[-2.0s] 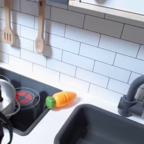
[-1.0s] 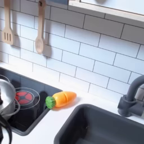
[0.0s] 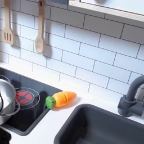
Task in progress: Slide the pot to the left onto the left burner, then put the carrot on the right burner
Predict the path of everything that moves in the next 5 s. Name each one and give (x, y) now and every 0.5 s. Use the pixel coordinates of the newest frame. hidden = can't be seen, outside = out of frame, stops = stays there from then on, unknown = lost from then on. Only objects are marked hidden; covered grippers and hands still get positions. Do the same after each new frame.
gripper: outside outside outside (7, 114) (11, 102) (4, 95) outside outside (4, 95) (16, 94) (17, 90)

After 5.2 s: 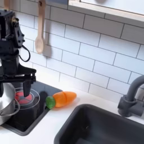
silver metal pot: (5, 102) (5, 102) (5, 102) (5, 102) (5, 103) (3, 104) (4, 99) (5, 94) (4, 93) (2, 92) (0, 90)
gripper: (14, 90) (8, 91) (8, 95) (11, 100) (11, 101) (12, 101) (15, 95) (16, 90) (14, 90) (9, 86) outside

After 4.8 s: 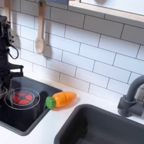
gripper: (3, 84) outside outside outside outside outside outside outside (2, 61) (2, 61) (1, 59)

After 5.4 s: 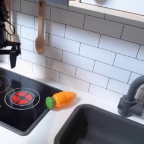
gripper: (3, 61) (3, 66) (9, 71) (16, 76) (20, 78) (23, 79) (25, 82) (31, 84) (36, 89) (40, 90) (41, 90)

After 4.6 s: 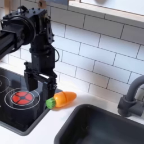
orange toy carrot: (61, 99) (61, 99) (61, 99) (61, 99) (61, 99) (61, 99) (61, 100) (61, 100) (60, 100) (59, 100) (56, 96)
gripper: (40, 90) (41, 90) (49, 94) (52, 95) (53, 94) (52, 94) (52, 96) (58, 100) (60, 101) (57, 101) (55, 101)

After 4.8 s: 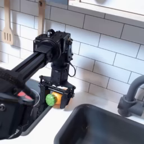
orange toy carrot: (57, 97) (56, 96) (55, 95) (54, 96) (53, 90) (49, 84) (39, 84) (30, 85) (24, 88) (19, 90) (15, 92)
gripper: (55, 100) (54, 100) (53, 100) (53, 101) (51, 91) (49, 89) (38, 89) (29, 90) (23, 92) (18, 92) (14, 96)

